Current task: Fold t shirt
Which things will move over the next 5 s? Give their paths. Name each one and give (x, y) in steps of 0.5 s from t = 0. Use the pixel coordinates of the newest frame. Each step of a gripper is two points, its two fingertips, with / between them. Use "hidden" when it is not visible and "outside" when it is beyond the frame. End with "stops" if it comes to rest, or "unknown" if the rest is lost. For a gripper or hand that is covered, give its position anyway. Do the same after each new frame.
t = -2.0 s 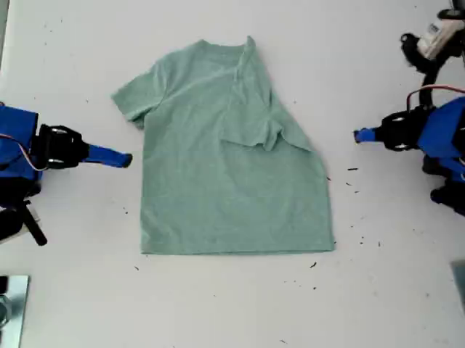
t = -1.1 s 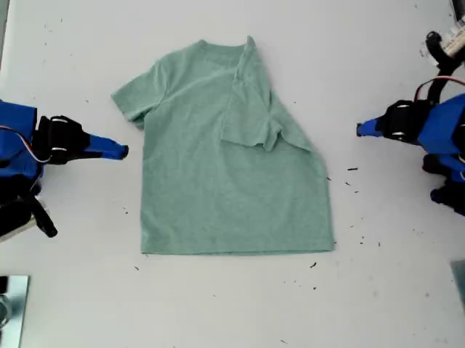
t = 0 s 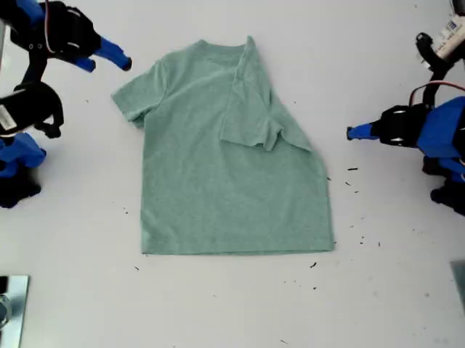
green t-shirt: (227, 159) (227, 159) (226, 160) (225, 160) (229, 163) (233, 166) (235, 168) (235, 168) (235, 168) (235, 168) (243, 171)
robot's left gripper: (104, 63)/(126, 63) (115, 79)/(137, 79) (117, 98)/(138, 96) (129, 96)/(130, 96) (132, 59)/(132, 59) (225, 85)/(225, 85) (224, 90)/(234, 92) (134, 104)/(134, 104) (126, 128)/(126, 128) stops
robot's right gripper: (358, 136)/(353, 135) (358, 136)/(354, 135) (358, 136)/(354, 135) (359, 136)/(354, 135) (358, 136)/(354, 136) (358, 138)/(354, 137) (358, 138)/(354, 137) (359, 138)/(357, 137) (375, 152)/(361, 154) (351, 204)/(316, 212) (343, 223)/(340, 223)

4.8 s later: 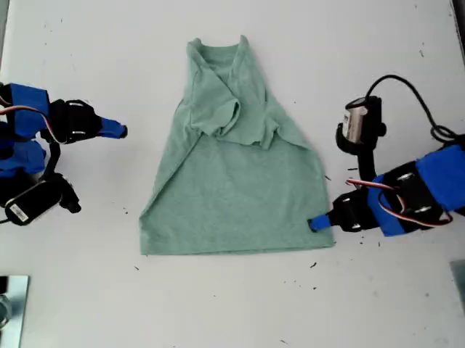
green t-shirt: (235, 168) (254, 174) (250, 174) (245, 173) (241, 172) (241, 172) (241, 172) (241, 172) (238, 171) (235, 170) (231, 169)
robot's left gripper: (127, 130)/(127, 130) (128, 130)/(128, 130) (128, 129)/(128, 129) (128, 129)/(128, 129) (127, 129)/(128, 129) (127, 129)/(128, 129) (132, 174)/(132, 174) (128, 257)/(144, 264) (141, 256)/(162, 265) (179, 249)/(197, 256) (164, 228)/(164, 228)
robot's right gripper: (347, 216)/(322, 221) (354, 219)/(353, 220) (335, 200)/(334, 200) (272, 236)/(271, 237) (270, 237)/(250, 256) (356, 154)/(351, 155) (367, 152)/(365, 152) stops

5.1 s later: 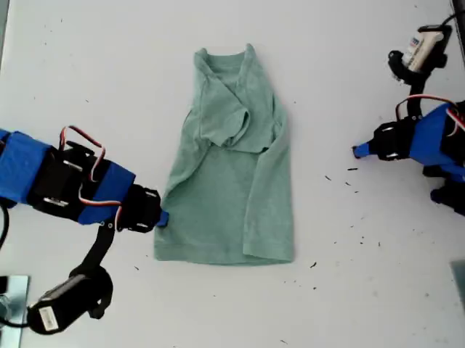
green t-shirt: (231, 168) (242, 167) (238, 163) (238, 163) (238, 163) (238, 163) (238, 163) (239, 162) (235, 164) (230, 123) (221, 85)
robot's left gripper: (165, 226)/(166, 226) (233, 241)/(238, 244) (212, 216)/(226, 222) (125, 187)/(125, 187) (133, 183)/(136, 183) (178, 223)/(199, 232) (198, 242)/(219, 252) (205, 246)/(206, 246) (212, 265)/(213, 265) (223, 151)/(223, 151) (191, 33)/(214, 26)
robot's right gripper: (366, 152)/(364, 153) (367, 152)/(364, 153) (367, 152)/(364, 153) (366, 152)/(364, 152) (366, 157)/(358, 159) (313, 202)/(277, 221) (295, 222)/(264, 238) (285, 232)/(283, 233) (267, 232)/(265, 234) (253, 117)/(251, 118) (248, 11)/(226, 11)

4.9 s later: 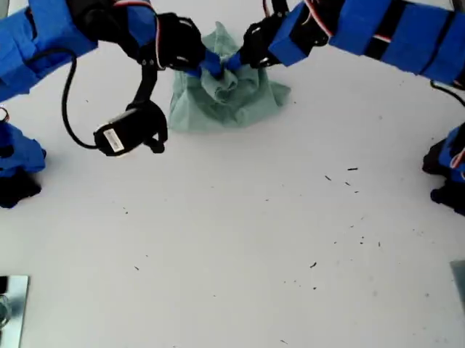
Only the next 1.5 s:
robot's left gripper: (210, 67)/(221, 66) (126, 11)/outside (109, 88)/(110, 88) (127, 141)/(128, 141)
robot's right gripper: (245, 48)/(227, 51) (303, 15)/(291, 11) (353, 112)/(349, 112) (361, 133)/(359, 133)

